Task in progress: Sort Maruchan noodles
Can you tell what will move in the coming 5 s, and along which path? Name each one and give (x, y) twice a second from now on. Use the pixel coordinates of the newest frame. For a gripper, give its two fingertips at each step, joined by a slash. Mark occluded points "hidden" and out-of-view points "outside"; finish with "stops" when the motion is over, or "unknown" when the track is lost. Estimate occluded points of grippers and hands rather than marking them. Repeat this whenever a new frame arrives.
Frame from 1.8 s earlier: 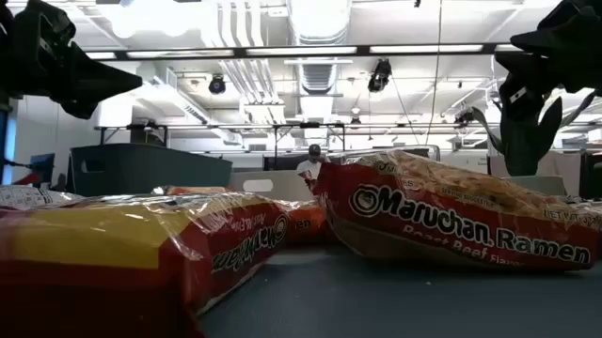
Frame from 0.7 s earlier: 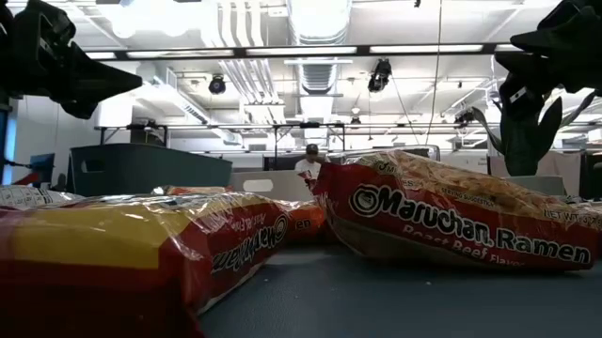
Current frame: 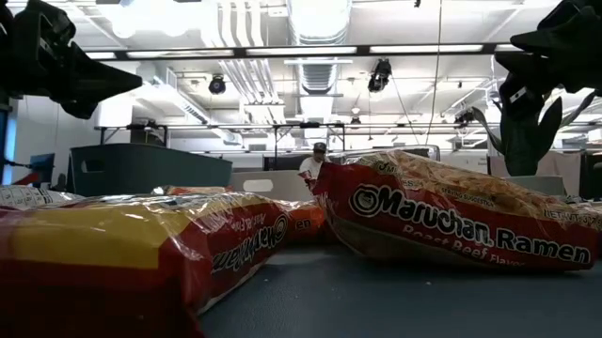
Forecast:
robot's left gripper: (140, 82)/(140, 82) (140, 82)/(140, 82) (140, 82)/(140, 82) (140, 82)/(140, 82) (138, 41)/(138, 41) outside (185, 0)/(185, 0) outside (151, 116)/(151, 116) (175, 131)/(175, 131) (151, 148)/(156, 146)
robot's right gripper: (506, 71)/(495, 81) (506, 71)/(495, 81) (506, 71)/(495, 81) (505, 72)/(494, 81) (483, 52)/(475, 61) outside/(455, 4) outside/(434, 8) (418, 47)/(418, 54) (406, 51)/(406, 57) (392, 40)/(393, 45) (388, 6)/(389, 13)

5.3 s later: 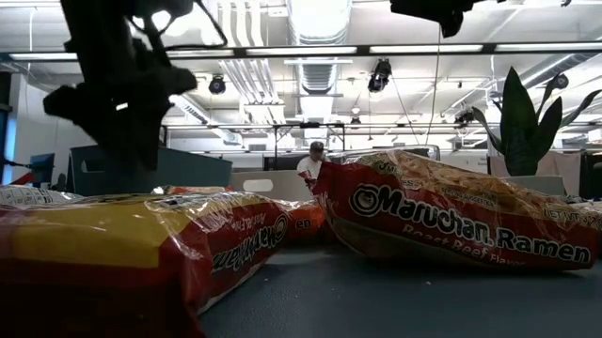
orange ramen packet: (205, 214) (205, 214) (205, 214) (207, 213) (209, 194) (211, 170) (213, 146) (226, 66) (203, 89) (183, 105) (164, 120)
robot's left gripper: (131, 174)/(148, 171) (147, 191)/(167, 185) (155, 199)/(174, 193) (168, 200)/(175, 197) (170, 197)/(171, 196) (196, 131)/(196, 131) (201, 109)/(201, 109) (211, 40)/(211, 40) (197, 66)/(197, 66) (182, 83)/(182, 83) (163, 103)/(163, 103)

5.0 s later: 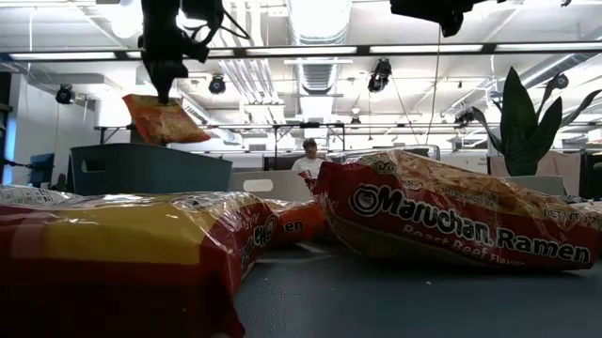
orange ramen packet: (164, 120) (165, 137) (167, 152) (171, 161) (173, 163) hidden hidden hidden hidden hidden hidden
robot's left gripper: (163, 103)/(163, 103) (163, 125)/(163, 125) (171, 138)/(171, 138) (174, 147)/(174, 147) (181, 146)/(181, 146) (177, 152)/(177, 153) (175, 153)/(178, 157) (206, 130)/(206, 132) (215, 78)/(214, 78) (206, 92)/(205, 93) (220, 76)/(218, 75)
robot's right gripper: (388, 4)/(389, 11) (388, 4)/(389, 11) (388, 4)/(389, 11) (388, 4)/(389, 11) (388, 4)/(389, 11) (388, 5)/(389, 11) (388, 5)/(389, 11) (382, 15)/(383, 21) (342, 45)/(344, 53) (330, 62)/(336, 74) (457, 114)/(464, 126)

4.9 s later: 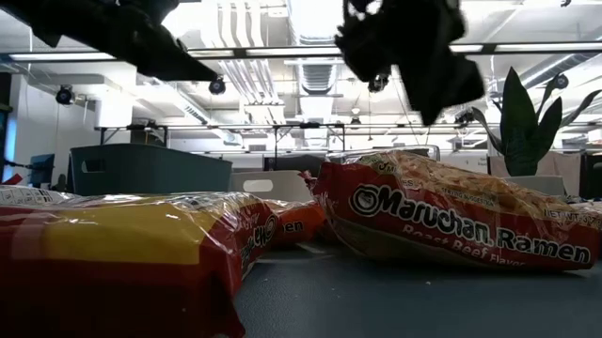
robot's left gripper: (216, 78)/(214, 77) (240, 79)/(238, 75) (292, 116)/(290, 112) (328, 147)/(328, 145) (324, 169)/(324, 168) (327, 204)/(326, 206) (312, 227)/(312, 230) (307, 232)/(306, 236) stops
robot's right gripper: (427, 108)/(435, 120) (459, 152)/(466, 158) (438, 167)/(448, 177) (418, 155)/(437, 174) (411, 157)/(432, 178) (412, 183)/(434, 200) (418, 193)/(440, 209) (442, 177)/(466, 197) (441, 189)/(465, 208) (404, 176)/(425, 201) (395, 170)/(415, 195)

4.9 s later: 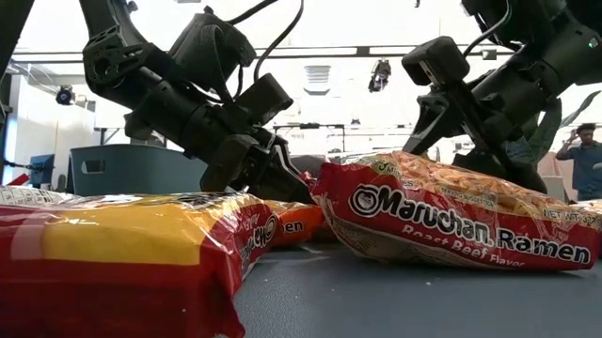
red and yellow ramen packet: (359, 218) (359, 218) (359, 218) (359, 218) (359, 216) (355, 208) (339, 186) (311, 144) (288, 106) (297, 90) (357, 117)
robot's left gripper: (306, 232)/(305, 235) (307, 231)/(306, 234) (306, 232)/(305, 235) (307, 222)/(305, 225) (306, 210)/(304, 213) (299, 191)/(294, 198) (286, 116)/(279, 118) (257, 39)/(253, 37) (227, 34)/(227, 36) (217, 47)/(216, 49) (214, 51)/(214, 54)
robot's right gripper: (397, 171)/(416, 197) (383, 187)/(403, 212) (379, 190)/(392, 208) (379, 190)/(390, 206) (379, 191)/(388, 203) (379, 180)/(387, 192) (370, 165)/(376, 175) (347, 124)/(352, 134) (315, 87)/(320, 95) (315, 69)/(321, 73) (376, 93)/(381, 94)

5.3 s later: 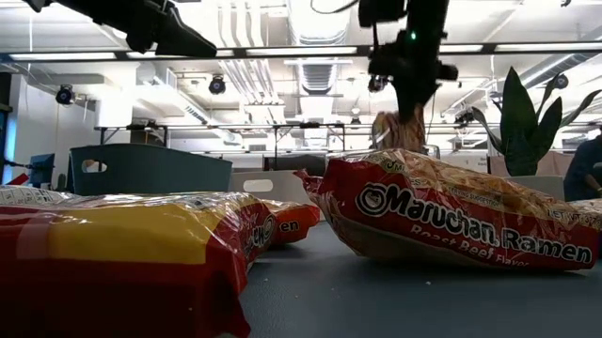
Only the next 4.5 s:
red and yellow ramen packet: (399, 140) (396, 171) hidden hidden hidden hidden hidden hidden hidden hidden
robot's left gripper: (214, 50)/(214, 54) (214, 50)/(214, 54) (214, 50)/(214, 54) (214, 51)/(215, 54) (214, 51)/(215, 55) (214, 51)/(215, 54) (218, 61)/(219, 63) (224, 81)/(221, 75) (211, 111)/(204, 94) (200, 173)/(194, 157)
robot's right gripper: (405, 124)/(409, 123) (397, 160)/(400, 158) (395, 164)/(399, 162) (388, 156)/(391, 154) (386, 153)/(393, 150) (368, 134)/(374, 135) (356, 114)/(357, 114) (317, 97)/(317, 97) (314, 59)/(314, 59) (352, 23)/(352, 23)

